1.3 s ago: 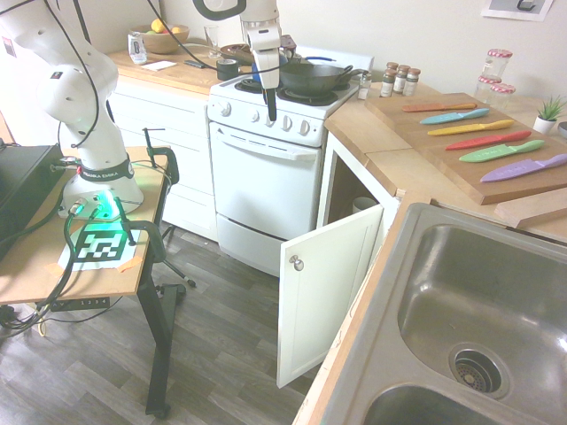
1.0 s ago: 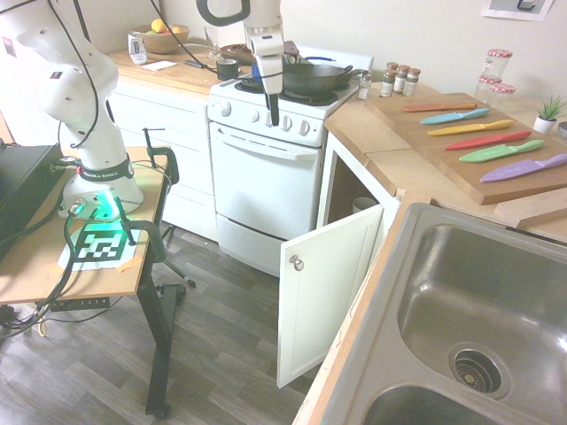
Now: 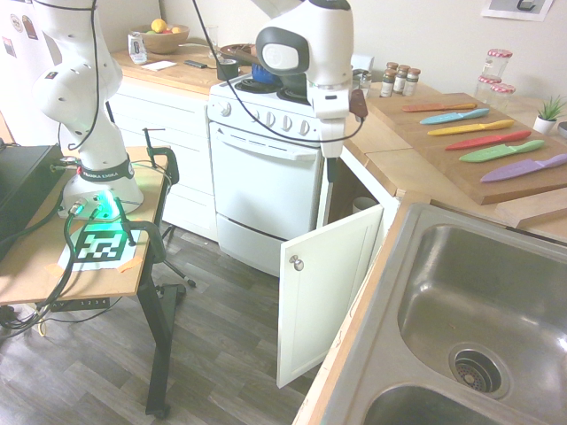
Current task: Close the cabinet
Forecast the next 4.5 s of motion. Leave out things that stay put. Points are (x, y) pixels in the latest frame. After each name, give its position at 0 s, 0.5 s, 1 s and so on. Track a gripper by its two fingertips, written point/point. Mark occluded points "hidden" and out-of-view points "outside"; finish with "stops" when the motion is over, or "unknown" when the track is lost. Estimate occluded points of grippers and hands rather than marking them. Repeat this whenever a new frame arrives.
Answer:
white cabinet door: (324, 293) (324, 293) (324, 293) (324, 293) (323, 291) (323, 292) (324, 293) (323, 292) (319, 275) (329, 255)
gripper: (331, 176)/(329, 156) (342, 210)/(347, 186) (334, 244)/(342, 220) (327, 262)/(335, 238) (326, 264)/(334, 240) (327, 264)/(334, 243) (329, 259)/(332, 248) (328, 254)/(328, 254) (321, 233)/(321, 233) (317, 187)/(317, 187)

